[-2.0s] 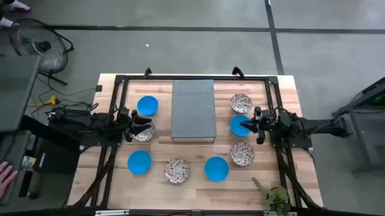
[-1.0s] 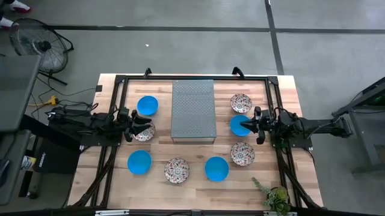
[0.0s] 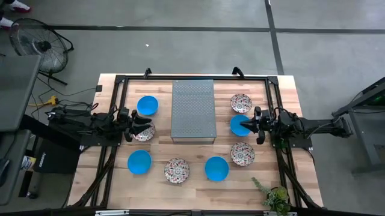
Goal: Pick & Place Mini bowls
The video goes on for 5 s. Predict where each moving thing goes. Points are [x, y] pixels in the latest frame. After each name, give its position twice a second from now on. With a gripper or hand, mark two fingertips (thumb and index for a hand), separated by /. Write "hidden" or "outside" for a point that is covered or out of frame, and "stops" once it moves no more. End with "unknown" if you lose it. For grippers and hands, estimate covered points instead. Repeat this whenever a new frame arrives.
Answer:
robot's right gripper: [240, 124]/[240, 124] [240, 124]/[240, 124] [240, 124]/[240, 124] [240, 124]/[240, 124] [240, 124]/[240, 124] [240, 122]/[240, 122] [249, 108]/[249, 108] [252, 102]/[252, 102] [252, 108]/[252, 108] [249, 109]/[254, 108] [248, 106]/[253, 106]

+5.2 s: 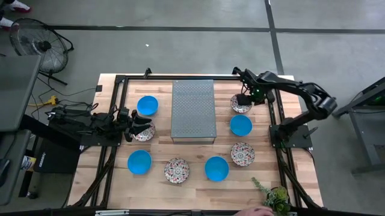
floral patterned bowl: [241, 103] [241, 103] [240, 104] [240, 104] [239, 104] [238, 103] [237, 96] [231, 93] [223, 93] [212, 91] [200, 88]
hand on the right: [259, 215]/[273, 214] [253, 215]/[271, 212] [252, 215]/[271, 212] [252, 215]/[271, 212] [256, 215]/[274, 213] [262, 215]/[278, 215] [265, 215]/[281, 214] [259, 215]/[271, 215] [248, 215]/[259, 215] [228, 215]/[244, 213] [207, 215]/[228, 210]
robot's right gripper: [249, 106]/[254, 105] [248, 105]/[253, 105] [250, 105]/[251, 105] [250, 105]/[250, 105] [248, 104]/[248, 104] [248, 103]/[248, 103] [247, 96]/[247, 96] [240, 92]/[240, 92] [232, 92]/[232, 92] [220, 87]/[220, 87] [208, 87]/[208, 87]

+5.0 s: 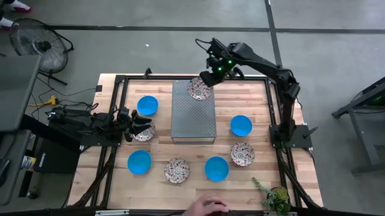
hand on the right: [207, 215]/[228, 210] [197, 215]/[221, 207] [197, 215]/[220, 206] [195, 215]/[218, 206] [193, 215]/[217, 205] [193, 215]/[217, 205] [194, 215]/[218, 206] [197, 215]/[219, 209] [204, 215]/[220, 213] outside outside
robot's right gripper: [208, 87]/[208, 87] [202, 88]/[202, 88] [205, 88]/[205, 88] [206, 88]/[206, 88] [205, 89]/[205, 89] [204, 89]/[206, 88] [202, 87]/[205, 87] [201, 86]/[204, 85] [208, 83]/[211, 82] [221, 93]/[224, 91] [238, 109]/[243, 107]

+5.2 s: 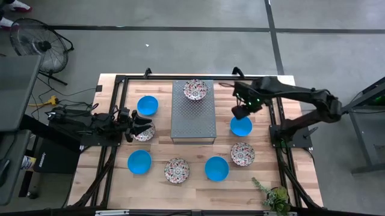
blue bowl: [241, 125] [241, 125] [241, 125] [241, 125] [241, 126] [241, 126] [241, 126] [240, 126] [239, 126] [240, 123] [239, 116]
robot's right gripper: [245, 115]/[249, 112] [248, 124]/[253, 122] [249, 128]/[254, 127] [249, 127]/[254, 126] [250, 126]/[255, 126] [250, 124]/[255, 124] [247, 127]/[252, 127] [248, 126]/[252, 126] [250, 127]/[250, 127] [250, 123]/[250, 123] [248, 115]/[248, 115]

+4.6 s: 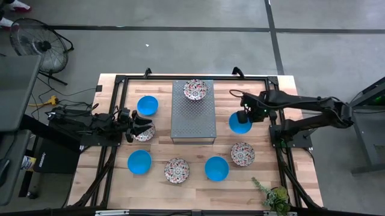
blue bowl: [240, 122] [238, 114] [229, 112] [214, 110] [206, 112] [200, 115] [195, 118] stops
robot's right gripper: [250, 122]/[250, 122] [248, 114]/[248, 114] [238, 110]/[238, 110] [225, 107]/[225, 107] [214, 111]/[214, 111] [211, 114]/[211, 114] [206, 116]/[206, 116] [207, 116]/[207, 116] [206, 116]/[208, 115] [207, 112]/[209, 112] [219, 111]/[223, 109]

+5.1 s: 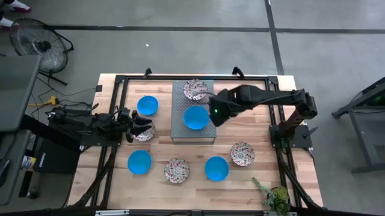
robot's right gripper: [224, 114]/[229, 111] [238, 137]/[244, 134] [251, 151]/[258, 147] [251, 152]/[258, 149] [250, 150]/[256, 148] [249, 149]/[254, 147] [248, 150]/[253, 148] [249, 149]/[250, 149] [249, 149]/[249, 149] [249, 148]/[249, 148] [248, 145]/[248, 145]

